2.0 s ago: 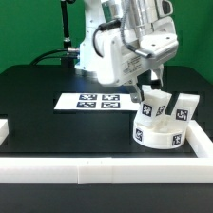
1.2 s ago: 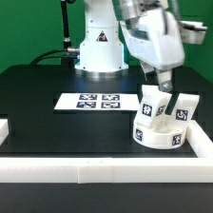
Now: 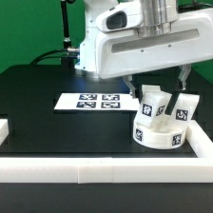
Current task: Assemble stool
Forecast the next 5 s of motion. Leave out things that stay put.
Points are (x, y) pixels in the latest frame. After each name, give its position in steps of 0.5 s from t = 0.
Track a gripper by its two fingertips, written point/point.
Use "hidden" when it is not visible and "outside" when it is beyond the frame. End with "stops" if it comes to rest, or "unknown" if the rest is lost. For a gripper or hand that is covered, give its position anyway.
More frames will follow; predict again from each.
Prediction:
white tagged stool leg: (153, 110) (153, 110) (153, 110) (152, 110) (151, 111) (162, 111) (171, 111) (177, 112) stops
white tagged stool leg: (183, 112) (183, 112) (183, 112) (182, 112) (184, 111) (174, 103) (159, 102) (149, 104) stops
white tagged stool leg: (152, 102) (152, 102) (152, 102) (152, 102) (151, 102) (144, 106) (150, 113) (159, 118) stops
gripper: (140, 97)/(177, 90) (137, 99)/(164, 89) (139, 104)/(166, 95) (142, 102)/(157, 98) (140, 102)/(158, 99) (154, 100)/(172, 102) (171, 100)/(182, 104) (174, 98)/(184, 106) (173, 78)/(190, 85) (165, 81)/(194, 86) (174, 85)/outside

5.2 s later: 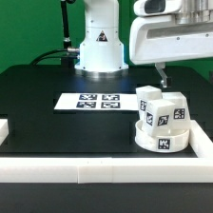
round white stool seat: (162, 135) (162, 135) (162, 135) (162, 135) (162, 135) (162, 135) (163, 135) (161, 133) (159, 132) (160, 130) (159, 130)
white tagged stool leg: (177, 112) (177, 112) (177, 112) (177, 112) (176, 111) (175, 111) (179, 111) (179, 111) (179, 111) (184, 111) (185, 112)
white tagged stool leg: (149, 104) (149, 104) (149, 104) (149, 104) (149, 104) (149, 104) (150, 104) (153, 102) (155, 101) (161, 100) (156, 99)
white tagged stool leg: (159, 118) (159, 118) (159, 118) (159, 118) (159, 118) (159, 118) (160, 117) (156, 115) (150, 113) (148, 111) (154, 113)
gripper: (172, 86)/(211, 82) (179, 90)/(204, 82) (182, 92)/(191, 82) (189, 97)/(179, 87) (186, 105)/(176, 94) (182, 103)/(178, 97) (178, 102)/(186, 98) (177, 100)/(194, 100) (174, 99)/(193, 101) (179, 98)/(191, 102) (184, 98)/(189, 103)

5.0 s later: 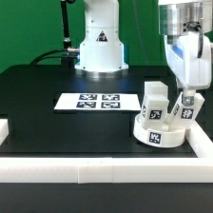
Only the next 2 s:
round white stool seat: (159, 130) (158, 127) (155, 127) stops
white tagged stool leg: (185, 112) (185, 111) (177, 109) (175, 109) (174, 109)
white tagged stool leg: (156, 99) (158, 95) (153, 98) (151, 99) (150, 99)
white tagged stool leg: (154, 113) (155, 109) (145, 109) (141, 110) (140, 110)
gripper: (184, 98)/(189, 103) (190, 98)/(187, 103) (192, 97)/(186, 103) (195, 75)/(185, 83) (198, 67)/(188, 76)

